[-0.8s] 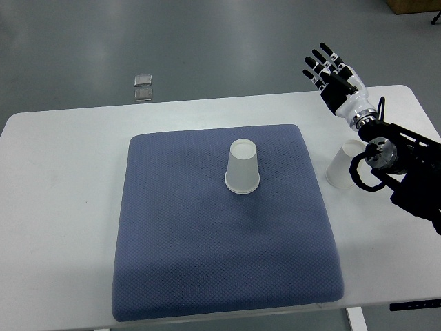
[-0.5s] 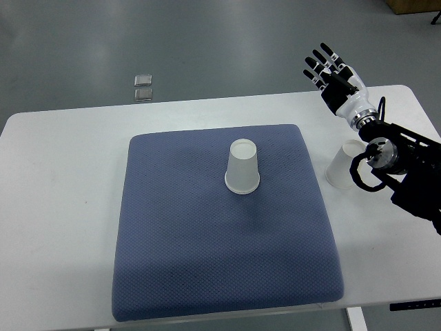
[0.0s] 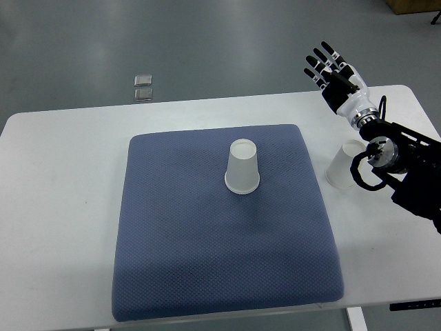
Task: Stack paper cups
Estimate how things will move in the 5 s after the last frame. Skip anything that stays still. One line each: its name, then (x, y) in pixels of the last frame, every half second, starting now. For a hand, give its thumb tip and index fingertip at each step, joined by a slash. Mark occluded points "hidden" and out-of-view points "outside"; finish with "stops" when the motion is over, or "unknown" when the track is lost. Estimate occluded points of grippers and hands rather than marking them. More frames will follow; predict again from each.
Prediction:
white paper cup: (346, 165) (346, 165) (346, 165) (346, 165) (346, 165) (346, 165) (346, 165) (346, 165) (345, 166) (343, 168) (341, 156)
black and white robot hand: (308, 58)/(322, 43) (313, 57)/(329, 42) (320, 40)/(338, 16) (350, 95)/(340, 55) (363, 143)/(332, 104) (364, 165)/(327, 133) (358, 171)/(323, 140) (352, 173)/(320, 147) (346, 174)/(322, 156) (338, 172)/(326, 164) (335, 160)/(324, 153)

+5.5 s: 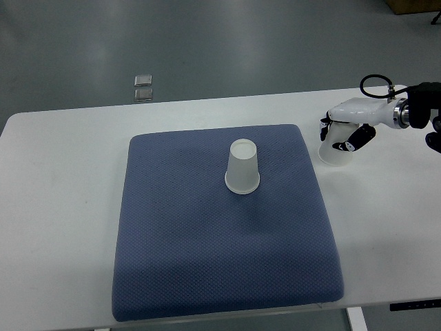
white paper cup: (339, 141) (308, 131) (278, 120) (255, 128) (245, 138) (243, 146) (243, 154) (243, 161) stops
black and white robot hand: (333, 146)/(322, 139) (303, 135)/(291, 129) (274, 124)/(260, 119) (251, 132)/(237, 128) (242, 142)/(227, 139) (242, 131)/(230, 118) (248, 105)/(237, 76) (253, 80)/(244, 35) (270, 55)/(273, 16) (284, 49)/(300, 27) (285, 61)/(301, 45)

